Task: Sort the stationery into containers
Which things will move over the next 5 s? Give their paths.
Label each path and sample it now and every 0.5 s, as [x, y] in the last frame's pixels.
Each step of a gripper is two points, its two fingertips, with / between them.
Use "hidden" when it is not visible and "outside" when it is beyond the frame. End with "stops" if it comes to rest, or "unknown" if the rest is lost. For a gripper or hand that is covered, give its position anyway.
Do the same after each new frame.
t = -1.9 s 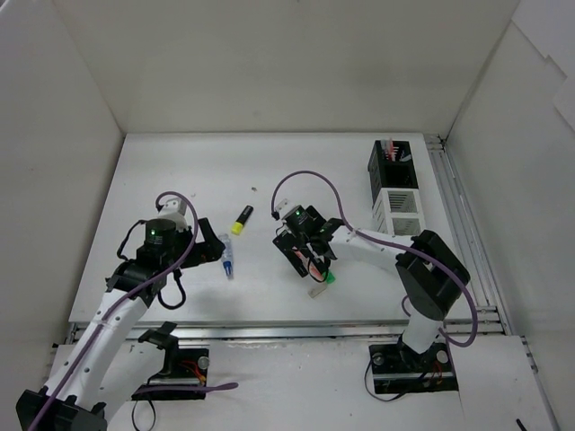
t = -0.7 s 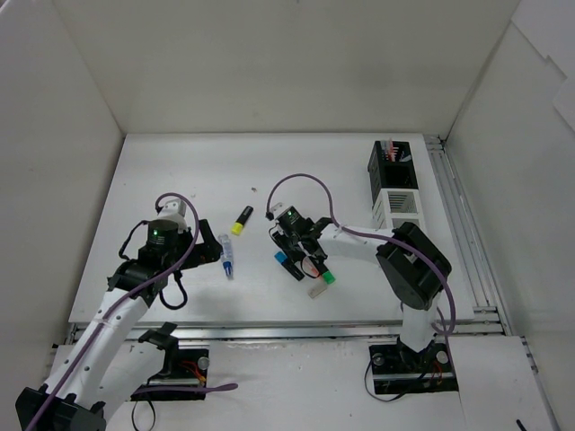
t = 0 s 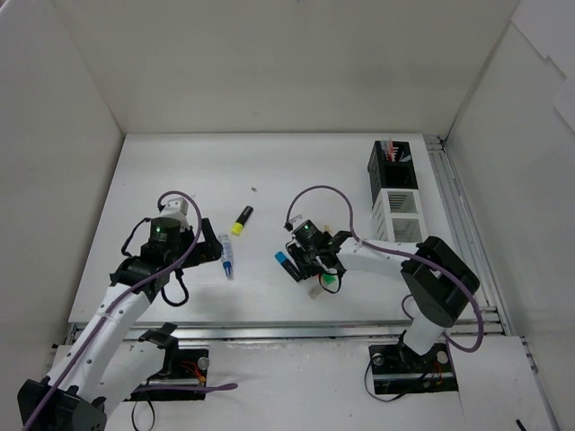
orange pen: [307, 265] hidden hidden hidden [419, 145] [414, 142] [401, 148] [398, 153] [399, 159] stops
robot's left gripper: [191, 253]/[220, 246] [194, 244]/[224, 239] [188, 239]/[218, 234] [183, 232]/[215, 225] [184, 226]/[216, 220] [190, 229]/[220, 224] [190, 228]/[220, 223] [193, 228]/[223, 222] [190, 225]/[220, 219] [183, 227]/[213, 221] [180, 241]/[210, 231]
robot's right gripper: [304, 274]/[311, 270] [309, 273]/[310, 273] [305, 226]/[305, 225] [374, 156]/[374, 154] [420, 147]/[420, 146] [422, 139]/[421, 138] [404, 147]/[404, 146] [401, 152]/[397, 136] [382, 142]/[383, 112] [335, 144]/[364, 125] [322, 249]/[351, 241]

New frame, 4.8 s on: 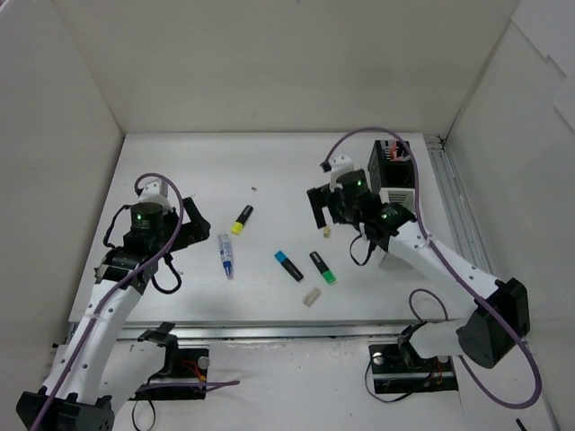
green-capped highlighter: [323, 268] [323, 268] [320, 268] hidden hidden hidden [399, 172] hidden hidden hidden hidden
robot's left gripper: [178, 235]/[208, 225] [187, 241]/[216, 232] [186, 241]/[216, 233] [185, 237]/[215, 229] [185, 232]/[216, 224] [186, 227]/[216, 221] [188, 227]/[218, 220] [189, 227]/[220, 221] [201, 208]/[231, 206] [226, 205]/[254, 208] [239, 216]/[251, 218]
robot's right gripper: [317, 211]/[347, 199] [316, 277]/[344, 269] [318, 271]/[322, 269] [323, 224]/[329, 221] [403, 169]/[408, 163] [411, 168]/[412, 161] [403, 180]/[404, 174] [400, 181]/[402, 163] [365, 175]/[383, 144] [364, 198]/[400, 192] [385, 198]/[423, 203]

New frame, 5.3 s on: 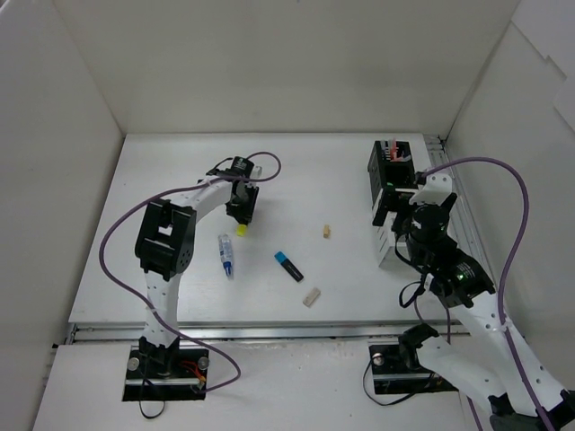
yellow-capped highlighter: [244, 221] [258, 216] [272, 212] [266, 187] [265, 192] [263, 195] hidden hidden hidden hidden hidden
robot's left gripper: [245, 220]/[250, 220] [262, 220]/[266, 221] [273, 212]/[277, 209] [266, 187]/[268, 184] [265, 192]/[267, 189] [263, 195]/[265, 192] [242, 199]/[263, 186] [195, 212]/[225, 201] [185, 223]/[216, 214] [184, 228]/[214, 219] [182, 239]/[212, 230]
robot's right gripper: [380, 201]/[417, 204] [336, 230]/[364, 211] [293, 232]/[321, 217] [269, 233]/[296, 219] [264, 215]/[282, 205] [263, 208]/[266, 206] [291, 196]/[294, 193] [388, 182]/[391, 179] [413, 179]/[415, 177] [403, 188]/[410, 177] [359, 185]/[383, 159]

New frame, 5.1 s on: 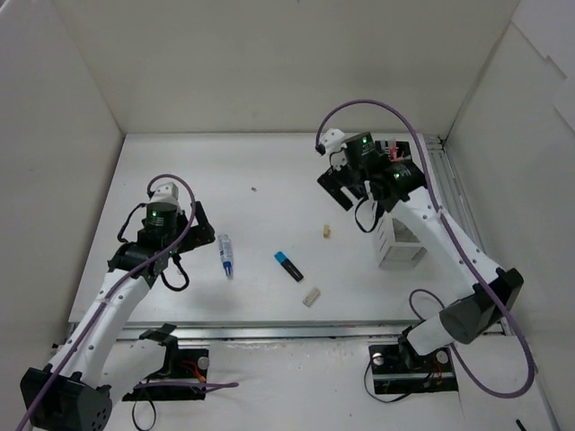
blue-capped highlighter: [289, 266] [289, 266] [289, 266] hidden hidden hidden hidden [396, 182] [396, 182] [396, 182] hidden
robot's left gripper: [181, 240]/[212, 230] [182, 255]/[211, 243] [178, 257]/[207, 243] [176, 258]/[204, 243] [178, 252]/[207, 237] [180, 250]/[208, 235] [183, 250]/[211, 236] [189, 255]/[217, 242] [200, 258]/[229, 250] [216, 252]/[246, 253] [257, 250]/[284, 262]
robot's right gripper: [345, 194]/[370, 170] [275, 271]/[293, 250] [278, 264]/[283, 260] [314, 199]/[320, 196] [392, 141]/[398, 142] [402, 154]/[409, 155] [369, 155]/[401, 154] [306, 218]/[335, 212] [320, 234]/[328, 233] [342, 203]/[343, 203] [404, 193]/[405, 193]

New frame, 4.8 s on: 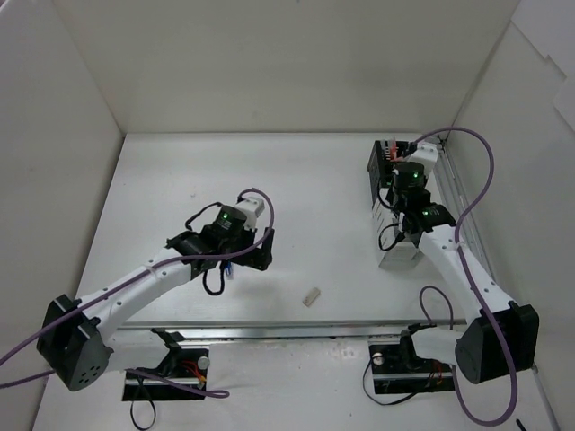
off-white rectangular eraser: [312, 296] [312, 296] hidden [313, 297] hidden [385, 179] [402, 188] [406, 204] hidden hidden hidden
robot's left gripper: [243, 250]/[271, 259] [280, 258]/[304, 276] [298, 281]/[318, 302] [318, 297]/[319, 298] [336, 257]/[338, 259] [388, 178]/[389, 180] [406, 186]/[407, 188] [397, 182]/[414, 200] [268, 185]/[299, 191] [163, 271]/[191, 251] [142, 295]/[167, 269]
robot's right gripper: [398, 187]/[399, 187] [390, 197]/[416, 204] [412, 206]/[445, 220] [422, 220]/[456, 236] [428, 227]/[461, 244] [433, 236]/[464, 256] [440, 238]/[470, 260] [436, 237]/[466, 258] [397, 229]/[431, 234] [280, 236]/[280, 203] [238, 249]/[214, 229]

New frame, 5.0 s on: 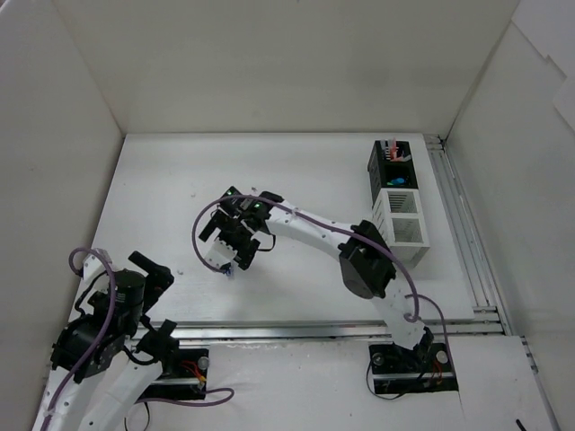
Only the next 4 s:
clear bottle with blue cap: [226, 256] [225, 256] [218, 256] [215, 249] [255, 212] [371, 177] [411, 206] [409, 221] [409, 229]
robot's left gripper: [142, 295]/[167, 269] [145, 295]/[171, 271] [141, 296]/[166, 272] [139, 296]/[164, 272] [138, 296]/[163, 273] [150, 282]/[176, 260] [169, 265]/[196, 246] [174, 258]/[200, 240] [170, 256]/[198, 238]
robot's right gripper: [237, 251]/[212, 233] [238, 263]/[212, 249] [216, 253]/[209, 248] [215, 250]/[210, 244] [252, 221]/[255, 214] [365, 178]/[373, 177] [412, 214]/[420, 216] [405, 217]/[417, 221] [403, 207]/[437, 216]

